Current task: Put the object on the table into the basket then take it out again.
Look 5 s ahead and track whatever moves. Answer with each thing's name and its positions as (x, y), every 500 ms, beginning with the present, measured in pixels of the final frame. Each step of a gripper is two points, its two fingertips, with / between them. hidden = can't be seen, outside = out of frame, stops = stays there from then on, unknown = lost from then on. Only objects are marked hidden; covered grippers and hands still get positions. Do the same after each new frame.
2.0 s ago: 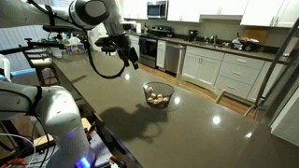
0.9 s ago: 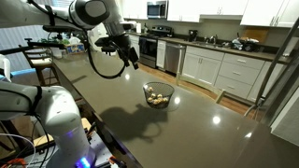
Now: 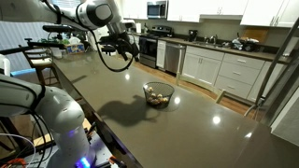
gripper: (137, 61)/(128, 61) (136, 63)/(124, 63) (138, 69)/(126, 68) (141, 71)/(130, 72) (144, 72)/(133, 74) (145, 77)/(134, 78) (148, 76)/(137, 77) (153, 79)/(143, 79) (154, 85)/(143, 85) (153, 87)/(143, 87) (152, 88)/(145, 88)

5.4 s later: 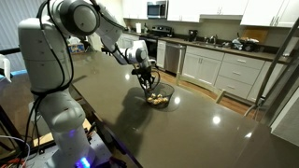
small tan ball: (149, 89) (149, 87) (149, 83) (149, 74) (151, 73) (152, 77) (154, 84) (155, 91) (156, 96) stops
gripper: (151, 88)/(147, 88) (150, 88)/(148, 88) (151, 82)/(149, 82) (149, 73)/(148, 73) (152, 71)/(150, 71) (153, 75)/(151, 75) (156, 77)/(151, 76) (158, 77)/(149, 74) (158, 80)/(147, 77) (155, 84)/(145, 79) (156, 88)/(146, 83)

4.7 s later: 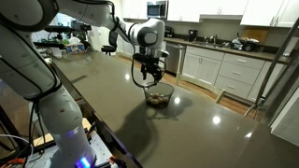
gripper: (155, 85)/(145, 80) (157, 90)/(147, 85) (162, 92)/(151, 88) (162, 95)/(151, 91) (161, 97)/(152, 93) (161, 98)/(152, 94) (160, 100)/(153, 97) (159, 101)/(153, 99) (160, 102)/(150, 98) (158, 101)/(153, 99) (156, 101)/(156, 101)

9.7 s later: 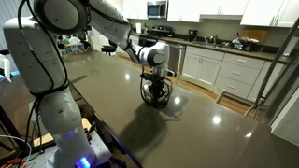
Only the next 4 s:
small tan ball: (156, 97) (157, 92) (157, 86) (153, 77) (146, 70) (141, 68) (139, 70) (138, 75) (139, 89)
gripper: (156, 103)/(155, 102) (157, 97)/(156, 97) (158, 88)/(157, 87) (154, 76)/(153, 76) (146, 70)/(145, 70) (142, 68)/(141, 68) (139, 71)/(138, 71) (140, 71)/(135, 70) (143, 70)/(133, 69)

